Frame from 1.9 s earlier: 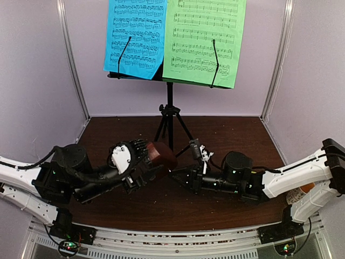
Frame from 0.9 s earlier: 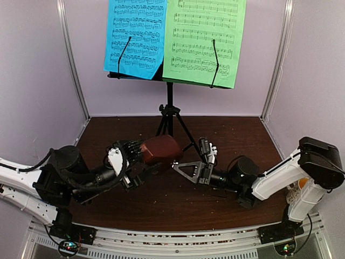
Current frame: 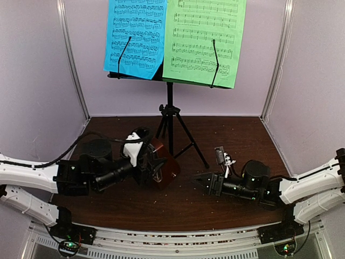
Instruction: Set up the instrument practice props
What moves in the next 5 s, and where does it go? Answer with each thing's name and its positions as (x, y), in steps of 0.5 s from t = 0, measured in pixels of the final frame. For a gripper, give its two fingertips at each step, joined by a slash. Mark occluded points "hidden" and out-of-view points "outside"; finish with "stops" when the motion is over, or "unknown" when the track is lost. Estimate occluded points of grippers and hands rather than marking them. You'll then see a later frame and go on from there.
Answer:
red-brown wooden metronome: (163, 166) (173, 183) (177, 192) stops
clear plastic metronome cover: (156, 168) (168, 182) (170, 188) (170, 188) (170, 188) (170, 188) (170, 188) (169, 188) (168, 188) (142, 179) (115, 171)
robot's left gripper: (153, 145)/(165, 158) (171, 164)/(179, 175) (177, 172)/(184, 185) (167, 162)/(177, 181) (169, 167)/(177, 180) (171, 169)/(176, 178) (170, 170)/(174, 178) (170, 171)/(174, 179) (165, 172)/(169, 181) (141, 162)/(147, 169) (112, 154)/(119, 155)
robot's right gripper: (191, 179)/(196, 177) (201, 174)/(209, 170) (198, 169)/(208, 164) (182, 168)/(193, 164) (177, 171)/(186, 168) stops

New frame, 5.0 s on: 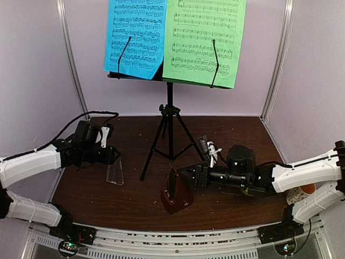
red-brown wooden metronome: (177, 193) (177, 193) (177, 193) (177, 193) (177, 193) (176, 190) (170, 182) (168, 179) (172, 180) stops
robot's left gripper: (112, 153)/(119, 155) (118, 151)/(125, 152) (115, 150)/(127, 151) (107, 145)/(121, 147) (117, 153)/(129, 159) (124, 164)/(134, 170) (131, 171)/(139, 178) (140, 179)/(147, 184) (154, 185)/(160, 190) (153, 178)/(161, 184) (149, 175)/(159, 182)
robot's right gripper: (179, 171)/(186, 169) (179, 171)/(186, 169) (178, 172)/(186, 169) (182, 175)/(192, 171) (196, 200)/(204, 197) (188, 197)/(193, 195) (183, 184)/(188, 183) (179, 175)/(184, 173) (181, 179)/(193, 173) (172, 182)/(185, 175) (174, 175)/(188, 170)

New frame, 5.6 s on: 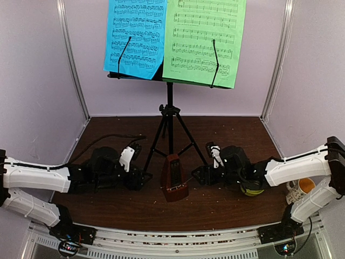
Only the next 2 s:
robot's left gripper: (141, 169)/(152, 176) (114, 158)/(127, 161) (101, 152)/(114, 154) (102, 128)/(119, 130) (96, 135)/(113, 132)
robot's right gripper: (192, 173)/(206, 171) (204, 160)/(220, 157) (232, 129)/(250, 127) (244, 124)/(260, 121) (247, 130)/(261, 128)

